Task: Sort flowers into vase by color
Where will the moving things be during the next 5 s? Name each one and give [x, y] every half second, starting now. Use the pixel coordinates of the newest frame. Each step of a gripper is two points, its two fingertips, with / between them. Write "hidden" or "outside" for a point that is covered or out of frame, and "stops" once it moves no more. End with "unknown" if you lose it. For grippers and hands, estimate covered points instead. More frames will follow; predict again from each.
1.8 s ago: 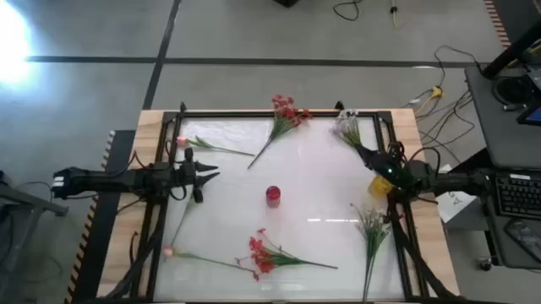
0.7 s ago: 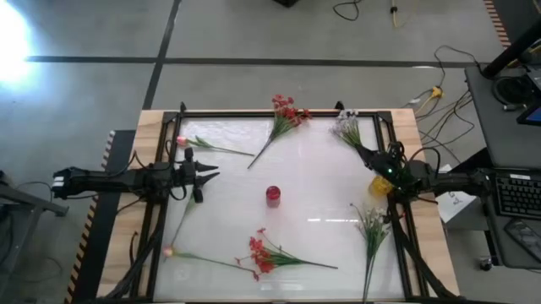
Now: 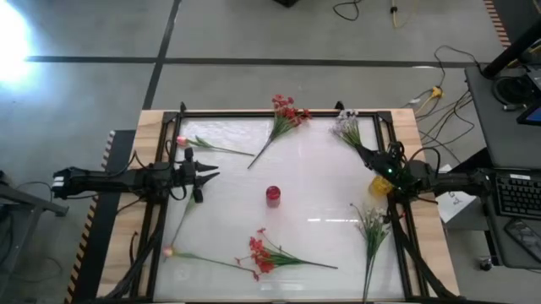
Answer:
white flower bunch: [370, 239] [370, 239] [370, 239] [370, 239] [370, 239] [370, 239] [370, 239] [370, 239] [369, 237] [361, 239] [336, 194]
robot's right gripper: [352, 145]/[352, 145] [352, 145]/[352, 145] [348, 151]/[348, 151] [342, 173]/[342, 173] [338, 166]/[338, 166] [330, 175]/[332, 174] [336, 214]/[344, 210] [366, 254]/[378, 251] [366, 246]/[378, 245] [360, 248]/[363, 248] [322, 213]/[322, 213]

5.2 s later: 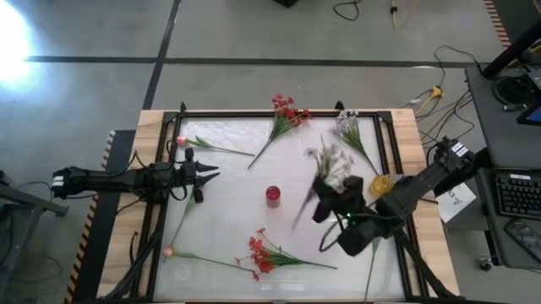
white flower bunch: [325, 176] [289, 162] [274, 159] [272, 165] [269, 173] [269, 174] [272, 173] stops
pink tulip: [205, 260] [205, 260] [205, 260] [205, 260] [205, 260] [205, 260] [205, 260] [205, 260] [205, 260] [207, 252] [224, 221]
robot's left gripper: [219, 169]/[220, 173] [219, 169]/[220, 173] [219, 169]/[220, 172] [218, 167]/[218, 169] [207, 167]/[207, 168] [201, 204]/[201, 205] [185, 237]/[184, 239] [188, 239]/[186, 248] [189, 255]/[186, 263] [194, 246]/[193, 246] [214, 212]/[214, 212]
robot's right gripper: [312, 181]/[312, 180] [277, 157]/[277, 156] [269, 165]/[270, 165] [267, 171]/[271, 167] [271, 188]/[280, 179] [276, 193]/[287, 178] [276, 180]/[288, 164] [280, 176]/[292, 160] [290, 169]/[303, 153] [302, 163]/[314, 147] [291, 202]/[298, 188]

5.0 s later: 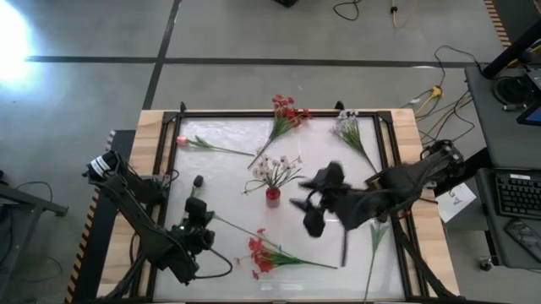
pink tulip: [224, 221] [224, 213] [233, 243] [228, 256] [229, 257] [230, 258] [231, 258] [233, 256] [247, 230] [264, 190] [263, 180]
robot's left gripper: [214, 212]/[214, 212] [226, 209]/[226, 209] [230, 232]/[230, 232] [229, 250]/[229, 250] [231, 256]/[231, 256] [232, 255]/[232, 255] [231, 253]/[231, 254] [228, 249]/[228, 255] [210, 229]/[211, 243] [204, 219]/[207, 234] [210, 229]/[214, 242]
robot's right gripper: [291, 202]/[298, 188] [273, 229]/[283, 221] [236, 246]/[244, 237] [225, 261]/[231, 253] [226, 263]/[230, 259] [229, 265]/[229, 265] [229, 265]/[229, 265] [229, 262]/[229, 262] [248, 231]/[248, 231] [264, 181]/[264, 181] [255, 186]/[255, 186]

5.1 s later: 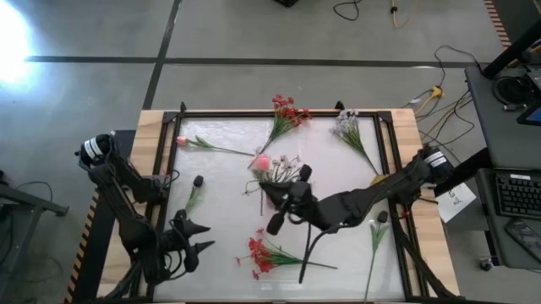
pink tulip: [262, 179] [285, 169] [288, 163] [280, 168] [277, 173] [278, 179] [278, 182] stops
robot's left gripper: [211, 230]/[214, 241] [212, 215]/[214, 223] [227, 192]/[230, 200] [246, 188]/[248, 197] [253, 190]/[255, 199] [232, 180]/[234, 189] [219, 173]/[223, 182] [220, 172]/[224, 181] [221, 174]/[225, 182] [223, 169]/[227, 176] [226, 176]/[228, 181]
robot's right gripper: [260, 181]/[260, 181] [288, 169]/[288, 169] [286, 161]/[286, 161] [280, 166]/[280, 166] [274, 173]/[274, 173] [274, 181]/[277, 178] [296, 186]/[302, 176] [322, 152]/[332, 146] [350, 139]/[358, 134] [353, 153]/[365, 146] [356, 151]/[362, 147]

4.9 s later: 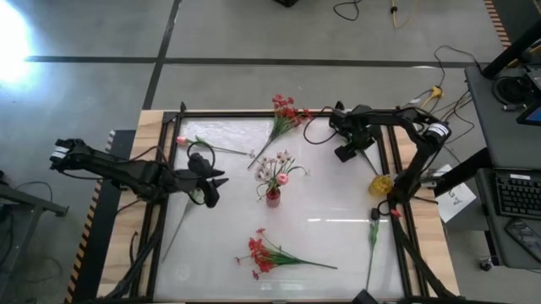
pink tulip: [278, 185] [278, 185] [278, 185] [278, 185] [275, 187] [270, 190] [270, 189] [268, 191] [266, 192] stops
white flower bunch: [353, 137] [347, 133] [322, 129] [306, 143] [302, 163] [291, 176] [290, 179] [289, 179] [287, 180] [284, 184] [281, 186]
robot's left gripper: [225, 173]/[228, 179] [227, 176]/[228, 180] [233, 180]/[234, 183] [245, 189]/[245, 193] [249, 194]/[250, 198] [254, 189]/[255, 196] [260, 188]/[261, 198] [267, 189]/[268, 198] [267, 186]/[268, 196] [245, 178]/[246, 187] [223, 161]/[228, 167]
robot's right gripper: [355, 152]/[363, 147] [352, 139]/[353, 138] [314, 128]/[314, 128] [301, 168]/[301, 167] [283, 179]/[283, 179] [279, 184]/[279, 183] [278, 184]/[278, 183] [273, 187]/[274, 187] [272, 192]/[274, 189] [268, 195]/[274, 186] [271, 203]/[279, 191]

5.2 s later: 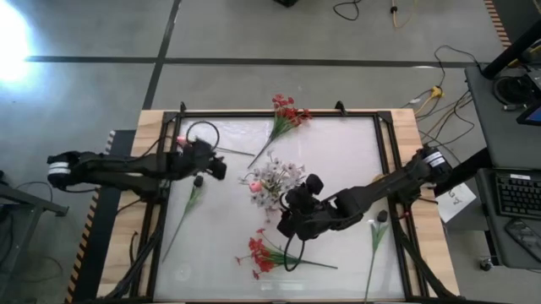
pink tulip: [211, 147] [211, 147] [211, 147] [211, 147] [211, 139] [206, 120] [194, 114] [214, 125] [231, 135] [237, 141] [240, 142]
robot's left gripper: [217, 154]/[223, 157] [201, 147]/[207, 144] [203, 148]/[208, 143] [205, 148]/[209, 142] [203, 145]/[203, 145] [208, 103]/[208, 103] [197, 114]/[197, 114] [223, 128]/[223, 128] [237, 141]/[237, 141] [240, 144]/[240, 144] [241, 138]/[241, 140]
robot's right gripper: [276, 203]/[284, 190] [284, 192]/[296, 179] [293, 176]/[305, 164] [296, 176]/[308, 163] [300, 175]/[312, 162] [291, 166]/[302, 152] [267, 149]/[275, 135] [252, 143]/[261, 128] [235, 135]/[244, 121] [233, 135]/[238, 127] [236, 134]/[236, 134]

